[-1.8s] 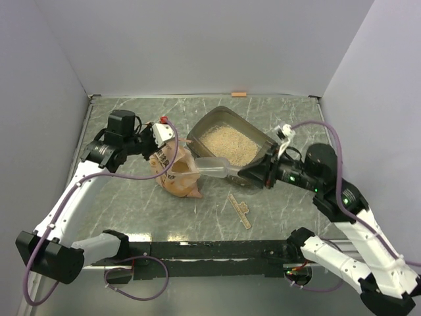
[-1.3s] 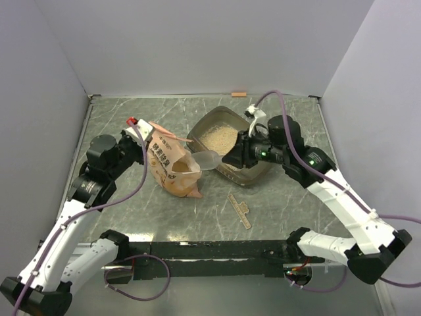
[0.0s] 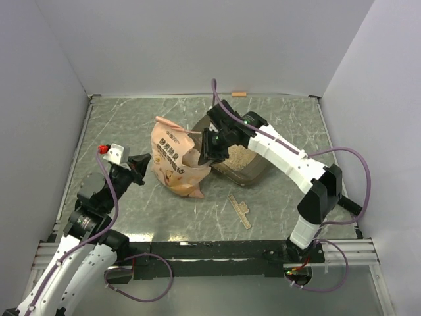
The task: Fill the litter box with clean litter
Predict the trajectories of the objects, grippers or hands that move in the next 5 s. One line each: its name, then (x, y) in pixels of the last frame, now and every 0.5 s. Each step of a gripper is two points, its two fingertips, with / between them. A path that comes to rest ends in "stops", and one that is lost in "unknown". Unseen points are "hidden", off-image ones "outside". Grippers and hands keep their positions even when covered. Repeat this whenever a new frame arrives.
clear plastic scoop: (196, 161) (192, 168) (190, 174) (194, 178) (200, 184) (207, 185) (214, 187) (223, 185) (232, 172) (240, 157) hidden
robot's right gripper: (201, 164)/(206, 165) (197, 180)/(201, 181) (191, 183)/(195, 184) (196, 185)/(199, 186) (206, 189)/(208, 190) (218, 193)/(219, 194) (227, 196)/(228, 198) (234, 197)/(235, 199) (239, 184)/(239, 187) (241, 167)/(243, 170) (233, 149)/(238, 151)

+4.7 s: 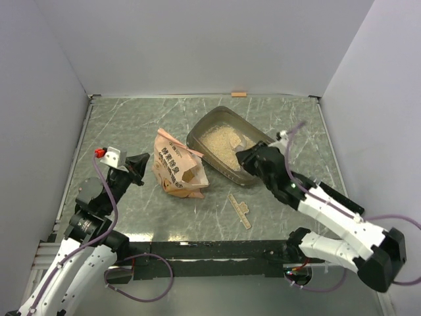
clear plastic scoop: (242, 149) hidden hidden (222, 165) (211, 176) (197, 175) (190, 174) (190, 175) (195, 180) (204, 181) (213, 182)
robot's left gripper: (148, 154)/(148, 154) (149, 154)/(149, 154) (149, 155)/(149, 155) (149, 155)/(149, 155) (147, 154)/(147, 154) (147, 154)/(147, 154) (147, 155)/(147, 155) (147, 155)/(147, 155) (145, 155)/(148, 156) (137, 152)/(158, 158) (134, 152)/(158, 158)
robot's right gripper: (238, 153)/(242, 156) (236, 157)/(242, 157) (231, 156)/(237, 155) (228, 171)/(234, 170) (218, 185)/(223, 184) (200, 181)/(205, 182) (189, 179)/(193, 180) (187, 181)/(191, 183) (200, 185)/(202, 186) (212, 187)/(214, 188) (224, 190)/(225, 191)

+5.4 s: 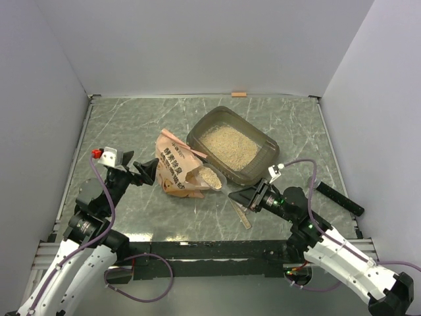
clear plastic scoop: (219, 184) (227, 178) (241, 167) (247, 158) hidden hidden (230, 164) (219, 178) (205, 177) (189, 173) (191, 177)
robot's right gripper: (229, 194)/(230, 196) (235, 189)/(236, 191) (244, 175)/(245, 178) (245, 162)/(249, 165) (240, 154)/(245, 155) (242, 154)/(248, 154) (236, 173)/(241, 172) (227, 184)/(232, 183) (209, 181)/(214, 182) (192, 181)/(196, 183) (191, 184)/(194, 185)

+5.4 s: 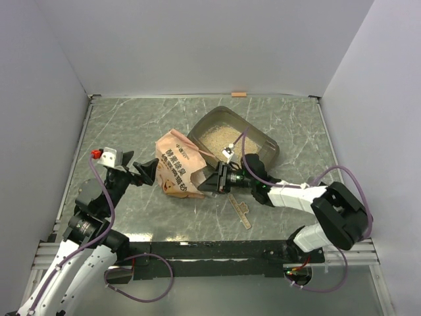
clear plastic scoop: (193, 180) (203, 185) (210, 185) (221, 186) (239, 173) (247, 158) (247, 148) (251, 151) hidden hidden (297, 176)
robot's right gripper: (198, 188)/(200, 189) (208, 192)/(209, 193) (221, 193)/(221, 194) (230, 199)/(231, 200) (245, 188)/(247, 190) (246, 168)/(250, 171) (244, 149)/(250, 151) (247, 149)/(253, 149) (266, 146)/(272, 146) (291, 172)/(296, 174) (286, 170)/(291, 172)

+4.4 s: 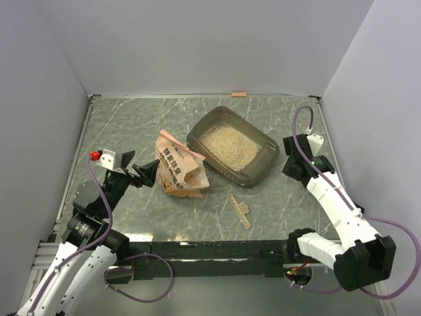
robot's left gripper: (135, 151)/(158, 159) (136, 152)/(159, 160) (136, 152)/(159, 160) (139, 151)/(161, 161) (156, 134)/(174, 154) (166, 128)/(174, 153) (171, 131)/(172, 155) (179, 124)/(179, 148) (179, 134)/(178, 148) (167, 113)/(173, 136) (135, 105)/(154, 126)
robot's right gripper: (291, 170)/(296, 173) (286, 170)/(291, 172) (282, 173)/(291, 177) (281, 162)/(294, 167) (249, 162)/(265, 160) (246, 185)/(261, 180) (241, 193)/(255, 187) (239, 197)/(251, 191) (238, 197)/(250, 192) (238, 198)/(250, 192) (235, 195)/(247, 188)

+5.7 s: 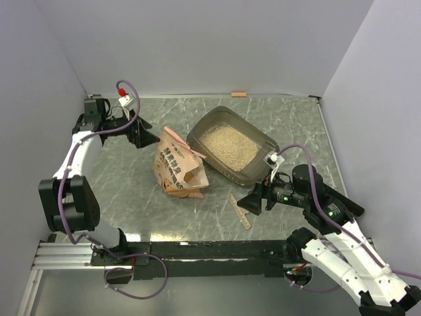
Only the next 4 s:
peach cat litter bag: (180, 166) (180, 166) (180, 166) (179, 170) (178, 178) (178, 183) (178, 184) (180, 191) (183, 184)
robot's left gripper: (152, 127)/(160, 139) (162, 123)/(166, 139) (174, 131)/(175, 149) (180, 149)/(180, 149) (173, 160)/(173, 160) (171, 162)/(171, 162) (169, 165)/(169, 165) (176, 183)/(176, 183) (180, 164)/(180, 164)
robot's right gripper: (237, 202)/(247, 193) (232, 206)/(242, 197) (228, 206)/(237, 197) (227, 208)/(236, 199) (231, 202)/(243, 193) (232, 193)/(245, 183) (230, 193)/(244, 185) stops

